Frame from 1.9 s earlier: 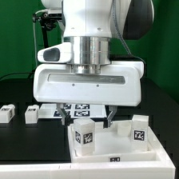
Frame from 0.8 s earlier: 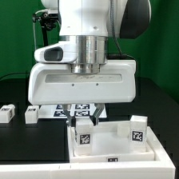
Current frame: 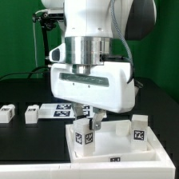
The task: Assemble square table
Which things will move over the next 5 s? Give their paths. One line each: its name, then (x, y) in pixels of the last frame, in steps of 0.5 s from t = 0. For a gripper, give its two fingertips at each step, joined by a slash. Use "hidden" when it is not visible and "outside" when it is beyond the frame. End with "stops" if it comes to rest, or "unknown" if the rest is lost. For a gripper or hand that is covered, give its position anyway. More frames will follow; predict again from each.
gripper: (82, 125)/(93, 128) (82, 125)/(92, 129) (70, 124)/(100, 129) (68, 126)/(102, 127) (68, 127)/(100, 126) (76, 127)/(90, 126) (75, 126)/(90, 127) (80, 126)/(91, 129) (82, 126)/(91, 129) (75, 126)/(105, 132) (68, 128)/(102, 130)

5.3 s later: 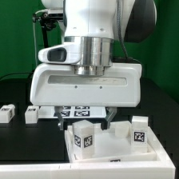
white table leg: (140, 135) (139, 135) (139, 135) (141, 139) stops
gripper: (67, 129)/(101, 128) (69, 130)/(96, 128) (76, 129)/(91, 128) (74, 128)/(89, 129) (75, 126)/(88, 129) (70, 110)/(99, 115) (82, 99)/(110, 102) (84, 102)/(107, 106) (88, 104)/(106, 107) (94, 108)/(100, 115) (93, 115)/(95, 122)

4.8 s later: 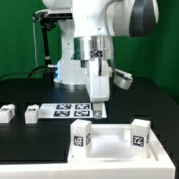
white square tabletop: (110, 148) (110, 148) (110, 148) (109, 147) (112, 144) (91, 141) (87, 139) (85, 136) (85, 133) (91, 132) (94, 131)
white table leg: (81, 140) (81, 140) (81, 140) (80, 138) (84, 138) (68, 136) (72, 135) (98, 131) (107, 126) (118, 123) (124, 120)
white table leg: (140, 139) (140, 139) (140, 139) (139, 138) (141, 135) (122, 130) (120, 126) (120, 114) (115, 109) (113, 107) (113, 106)
gripper: (96, 109)/(99, 116) (92, 122)/(93, 131) (95, 128)/(97, 137) (95, 131)/(96, 133) (92, 131)/(92, 132) (71, 127)/(71, 128) (64, 129)/(65, 129) (52, 131)/(54, 131) (50, 131)/(52, 131) (62, 135)/(64, 135) (60, 135)/(62, 135)

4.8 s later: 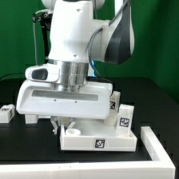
white square tabletop: (96, 131) (91, 131) (86, 130) (89, 132) (90, 135) (100, 139) (108, 143) (109, 147) stops
white table leg: (125, 121) (123, 118) (121, 115) (122, 113) hidden hidden hidden hidden (128, 118) stops
white table leg: (113, 106) hidden hidden hidden (69, 111) (71, 115) (77, 117) (79, 119) stops
gripper: (60, 135)/(62, 135) (66, 140)/(69, 139) (68, 140)/(70, 140) (92, 148)/(93, 147) (94, 149)/(95, 148) (119, 155)/(118, 154) (127, 156)/(126, 155) (126, 140)/(120, 134) (89, 109)/(87, 106) (73, 105)/(76, 103) (34, 100)/(56, 100)

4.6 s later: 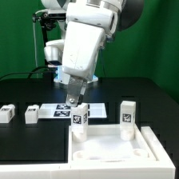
gripper: (72, 105)/(76, 103) (25, 101)/(49, 101) (19, 101)/(51, 102) outside/(27, 104) outside/(26, 109) (3, 112)/(30, 113) (11, 114)/(38, 113) (16, 114)/(41, 112) (16, 116)/(42, 114) (15, 116)/(40, 114) (16, 114)/(40, 113)

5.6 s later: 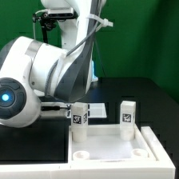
white table leg: hidden hidden hidden (33, 98) (32, 101) (33, 103) (46, 106) (66, 108) (95, 112) (118, 121) (131, 122)
gripper: (19, 116)/(43, 115) (25, 115)/(36, 115) (27, 105)/(38, 105) (25, 99)/(37, 99) (27, 100)/(39, 98) (26, 101)/(38, 99) (27, 102)/(41, 102) (66, 102)/(81, 102) (76, 104)/(92, 104) (109, 114)/(125, 114) (120, 114)/(136, 114)

